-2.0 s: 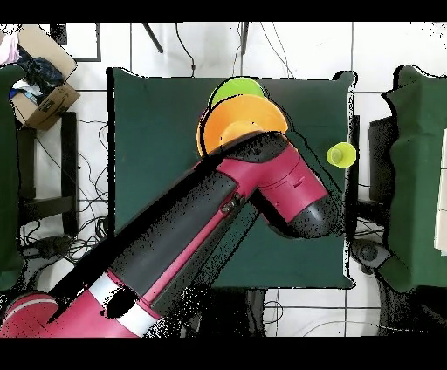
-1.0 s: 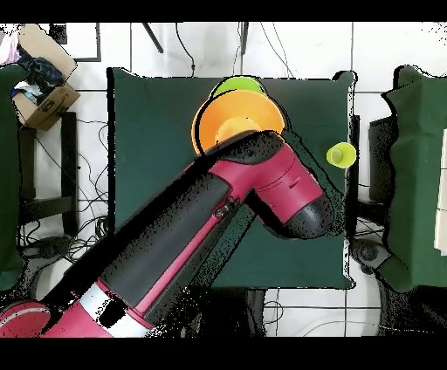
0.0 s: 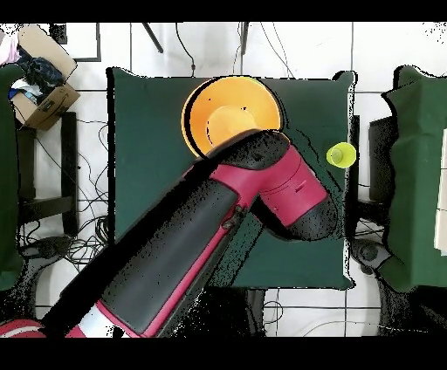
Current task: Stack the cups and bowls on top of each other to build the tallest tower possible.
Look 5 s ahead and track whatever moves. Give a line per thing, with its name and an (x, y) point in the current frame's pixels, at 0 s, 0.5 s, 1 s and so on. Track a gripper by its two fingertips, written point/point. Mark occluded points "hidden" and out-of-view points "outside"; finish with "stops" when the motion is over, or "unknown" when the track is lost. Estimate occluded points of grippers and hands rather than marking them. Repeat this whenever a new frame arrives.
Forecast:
orange bowl: (233, 120) (239, 119) (244, 123) (247, 127) (245, 130) (242, 134) (240, 137) (237, 139) (239, 141) (242, 142) (244, 144)
gripper: (251, 157)/(251, 157) (252, 158)/(252, 158) (255, 159)/(255, 159) (256, 164)/(256, 164) (256, 167)/(256, 167) (256, 169)/(256, 169) (256, 170)/(256, 170) (254, 170)/(254, 170) (260, 171)/(260, 171) (262, 171)/(262, 171) (264, 171)/(264, 171)

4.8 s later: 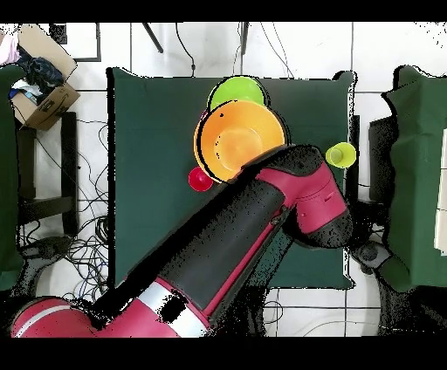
gripper: (262, 171)/(262, 171) (267, 172)/(265, 169) (270, 177)/(263, 165) (269, 177)/(262, 165) (269, 177)/(262, 165) (269, 177)/(262, 165) (268, 176)/(261, 165) (268, 176)/(261, 165) (269, 177)/(261, 165) (270, 178)/(261, 166) (272, 177)/(263, 166)

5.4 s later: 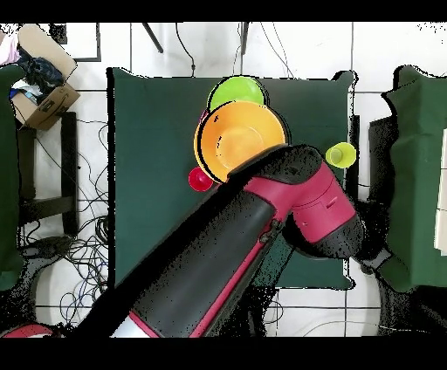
orange bowl: (242, 143) (243, 145) (239, 164) (225, 178) (250, 203) (249, 205) (249, 205) (247, 205) (242, 207) stops
green bowl: (237, 104) (237, 104) (235, 101) (231, 98) stops
red cup: (200, 179) (200, 179) (200, 179) hidden (217, 186) (178, 186) (139, 146) (125, 107) (149, 82) (143, 75) (123, 65)
gripper: (272, 177)/(263, 165) (272, 177)/(263, 165) (272, 177)/(263, 165) (273, 178)/(263, 167) (275, 180)/(265, 169) (275, 180)/(265, 169) (275, 180)/(265, 169) (274, 184)/(266, 172) (274, 178)/(268, 165) (283, 176)/(279, 161) (277, 182)/(272, 168)

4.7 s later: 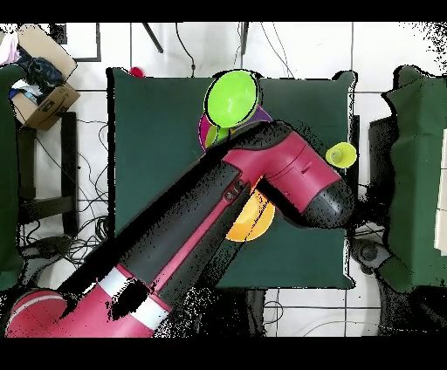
red cup: (137, 75) (117, 61) (106, 37) (98, 23) hidden hidden hidden hidden hidden hidden hidden
gripper: (283, 179)/(278, 164) (275, 183)/(270, 168) (271, 187)/(265, 173) (278, 187)/(271, 174) (283, 189)/(275, 177) (278, 191)/(266, 183) (273, 190)/(260, 184) (276, 191)/(263, 186) (278, 192)/(264, 188) (277, 194)/(264, 191) (279, 196)/(266, 194)

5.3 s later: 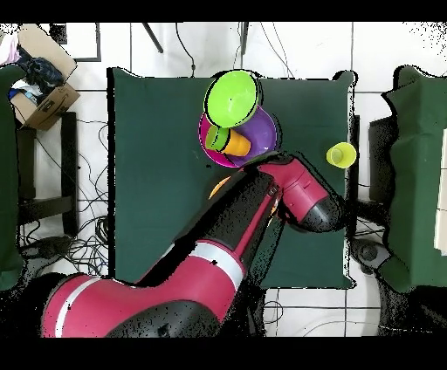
gripper: (276, 196)/(264, 195) (271, 195)/(259, 194) (269, 193)/(257, 193) (269, 193)/(257, 194) (270, 199)/(257, 201) (278, 208)/(265, 210) (285, 213)/(271, 215) (287, 214)/(274, 216) (291, 211)/(278, 213) (286, 205)/(273, 206) (281, 203)/(269, 204)

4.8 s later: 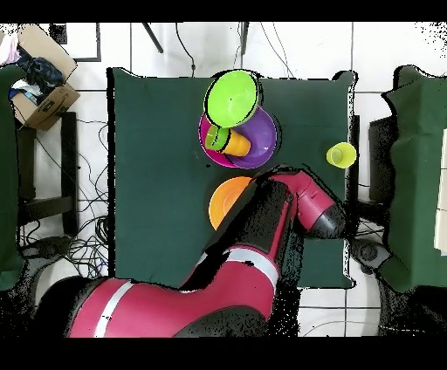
gripper: (282, 203)/(270, 204) (279, 202)/(267, 204) (277, 204)/(266, 205) (278, 209)/(266, 210) (277, 211)/(265, 212) (275, 211)/(263, 212) (274, 211)/(262, 211) (274, 211)/(262, 211) (274, 212)/(263, 213) (276, 217)/(264, 218) (277, 219)/(266, 220)

